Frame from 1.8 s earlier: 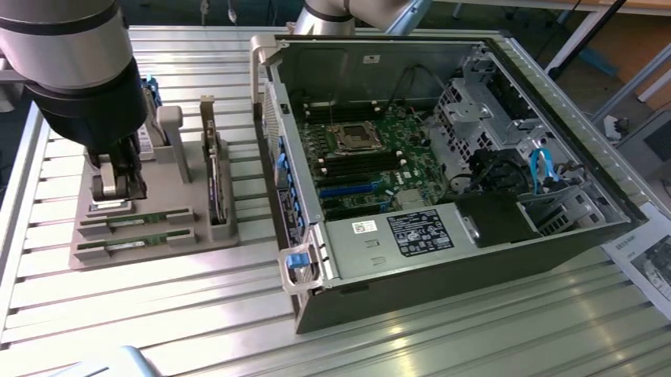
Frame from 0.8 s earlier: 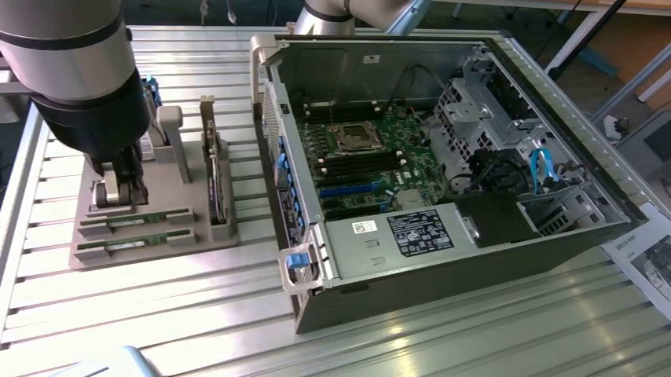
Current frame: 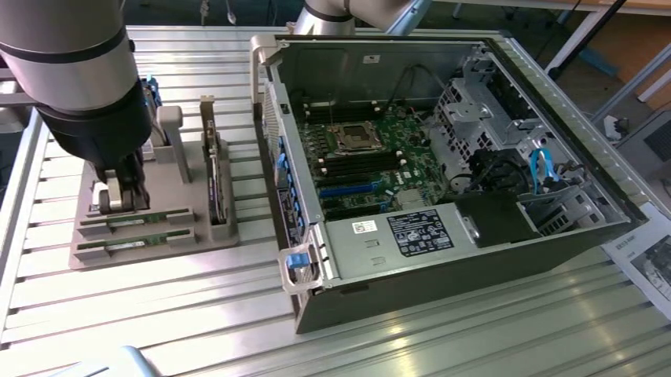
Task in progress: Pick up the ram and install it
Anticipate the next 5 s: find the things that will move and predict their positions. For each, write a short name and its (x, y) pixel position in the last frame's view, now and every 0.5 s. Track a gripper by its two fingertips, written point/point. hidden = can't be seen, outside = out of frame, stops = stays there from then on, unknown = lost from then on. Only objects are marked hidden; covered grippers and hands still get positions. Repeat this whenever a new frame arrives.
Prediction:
black two-finger gripper: (132, 212)/(133, 201) (134, 215)/(135, 204) (136, 218)/(137, 207) (138, 221)/(139, 210) (139, 224)/(140, 213) (139, 226)/(141, 216) stops

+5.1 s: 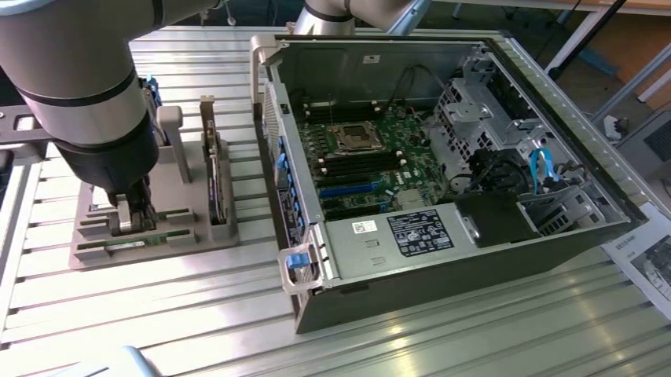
black two-finger gripper: (142, 229)/(143, 221) (143, 233)/(144, 224) (145, 237)/(146, 228) (146, 240)/(147, 231) (147, 242)/(148, 233) (147, 243)/(148, 234) stops

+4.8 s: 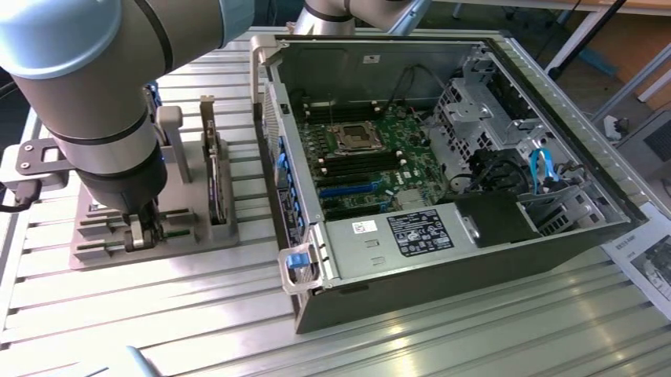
green RAM stick: (135, 243) (135, 243) (135, 242) (135, 240) (133, 238) (131, 235) (130, 233) (128, 230) (127, 228) (125, 225) (121, 221)
black two-finger gripper: (148, 242)/(149, 238) (148, 242)/(149, 238) (148, 241)/(149, 238) (147, 239)/(148, 236) (146, 237)/(147, 234) (145, 234)/(146, 231) (144, 231)/(145, 228) (142, 229)/(144, 225) (141, 226)/(142, 223) (140, 223)/(141, 220) (137, 219)/(138, 215)

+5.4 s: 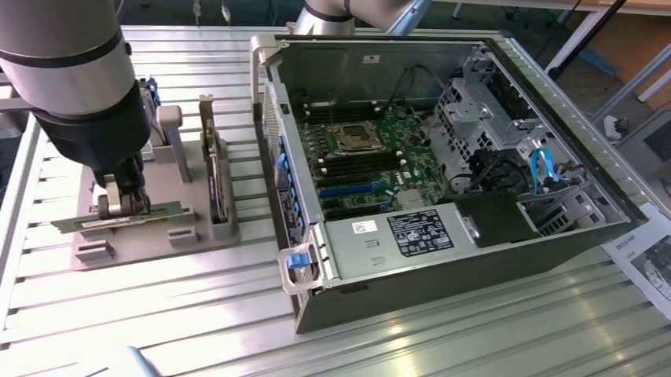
green RAM stick: (118, 217) (113, 210) (107, 203) (101, 193) (94, 184) (87, 175) (80, 166) (74, 158) (71, 153) (71, 151) (79, 149)
black two-finger gripper: (134, 214)/(135, 210) (130, 207)/(131, 204) (126, 199)/(127, 196) (122, 190)/(123, 186) (117, 180)/(118, 176) (113, 170)/(114, 166) (107, 160)/(108, 156) (102, 152)/(104, 148) (101, 147)/(102, 143) (101, 145)/(102, 141) (109, 144)/(110, 140)

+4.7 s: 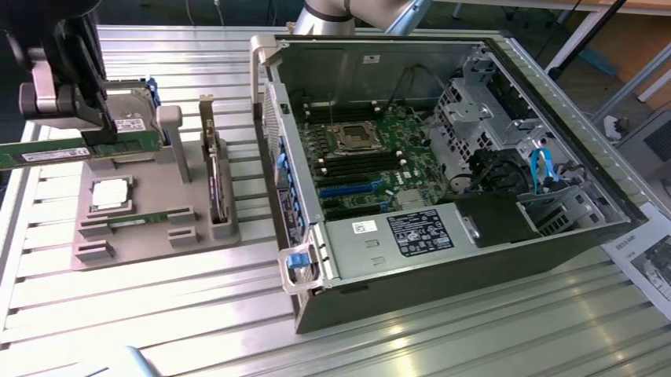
green RAM stick: (71, 150) (85, 149) (111, 147) (146, 145) (173, 143) (200, 141) (227, 139) (252, 138) (276, 137) (300, 136) (322, 134)
black two-finger gripper: (101, 145)/(102, 140) (114, 144)/(115, 140) (140, 142)/(141, 138) (174, 139)/(174, 135) (201, 138)/(201, 134) (229, 137)/(228, 133) (256, 136)/(255, 131) (281, 134)/(280, 130) (304, 133)/(303, 129) (327, 131)/(326, 128) (349, 130)/(348, 127)

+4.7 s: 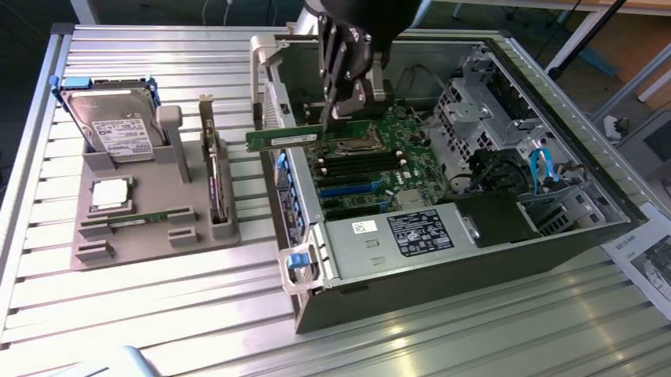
green RAM stick: (309, 135) (331, 134) (353, 132) (368, 132) (383, 131) (398, 131) (413, 131) (416, 130) (420, 130) (419, 127) (414, 120)
black two-finger gripper: (337, 131)/(335, 128) (358, 130)/(356, 127) (380, 129)/(377, 126) (394, 128)/(392, 125) (409, 128)/(407, 125) (424, 127)/(421, 124) (438, 127)/(436, 124) (441, 127)/(439, 124) (445, 127)/(443, 124) (445, 124)/(443, 121) (440, 117)/(438, 113)

